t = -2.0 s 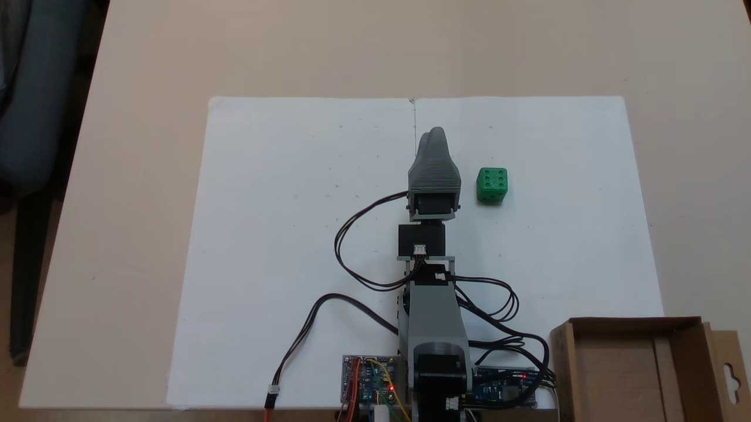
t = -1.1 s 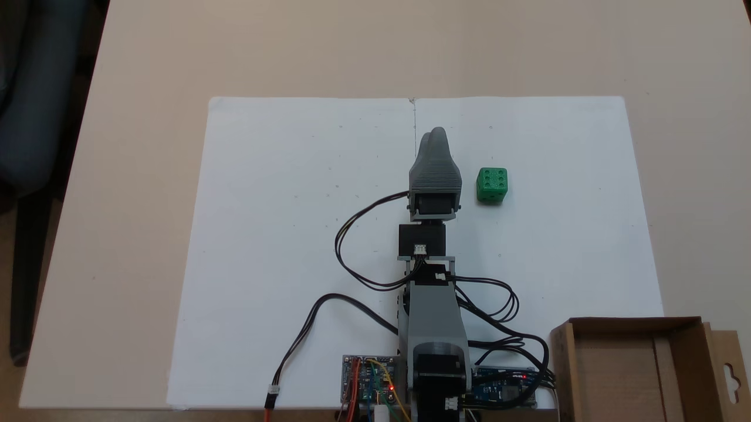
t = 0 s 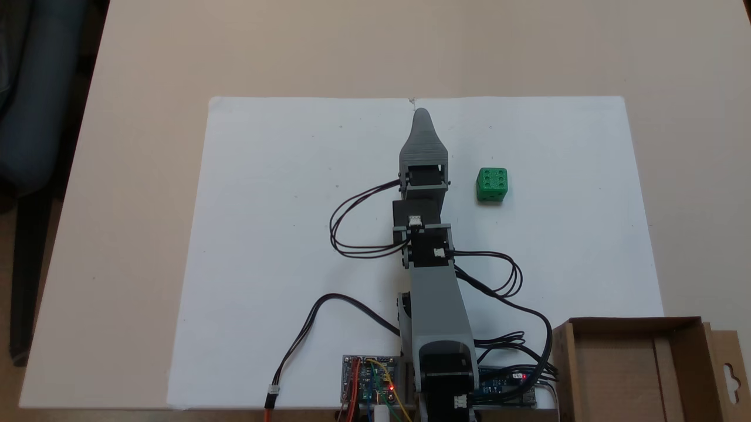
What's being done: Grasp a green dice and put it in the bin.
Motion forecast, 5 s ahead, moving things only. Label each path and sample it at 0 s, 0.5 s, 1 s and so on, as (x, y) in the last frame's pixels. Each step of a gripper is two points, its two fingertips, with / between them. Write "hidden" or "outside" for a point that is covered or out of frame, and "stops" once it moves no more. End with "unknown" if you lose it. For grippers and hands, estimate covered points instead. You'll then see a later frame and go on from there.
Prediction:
grey robot gripper: (421, 110)/(421, 118) (438, 69)/(435, 84) (439, 105)/(437, 127) (465, 122)/(457, 147) (491, 138)/(477, 168) (507, 148)/(490, 182) (509, 150)/(490, 185) (510, 152)/(490, 187) (510, 153)/(490, 189) (509, 155)/(490, 191) (507, 158)/(488, 193)

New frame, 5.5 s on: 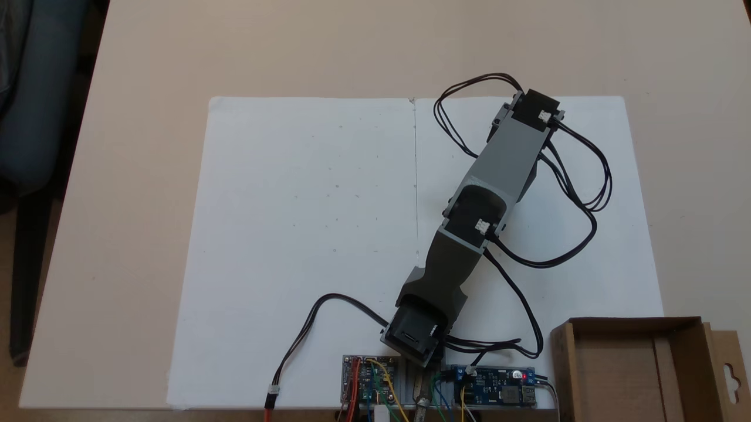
grey robot gripper: (505, 162)/(486, 195) (504, 165)/(485, 197) (503, 165)/(485, 197) (501, 169)/(485, 199) (500, 171)/(485, 198) (498, 173)/(486, 197) (496, 175)/(487, 196) (496, 140)/(488, 163) (586, 203)/(568, 216) (627, 283)/(604, 287) (648, 346)/(620, 343)

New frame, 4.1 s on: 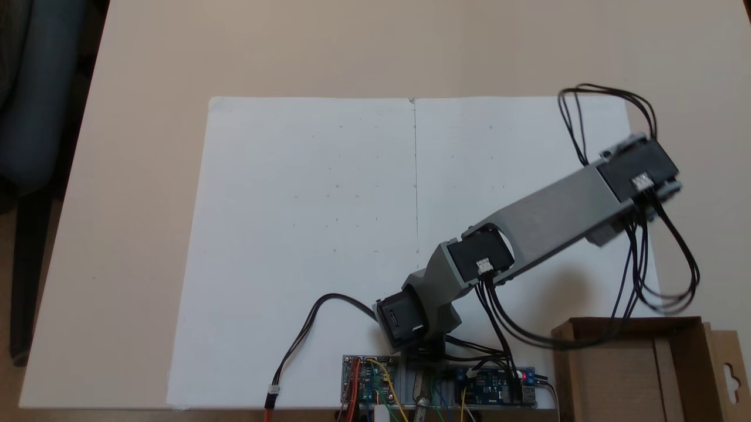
grey robot gripper: (609, 220)/(588, 231) (631, 298)/(608, 301) (652, 347)/(620, 344) (691, 302)/(645, 307) (641, 156)/(605, 177) (496, 34)/(488, 61) (448, 99)/(446, 110) (441, 143)/(440, 151) (439, 158)/(438, 165) (441, 141)/(440, 148) (443, 131)/(442, 138)

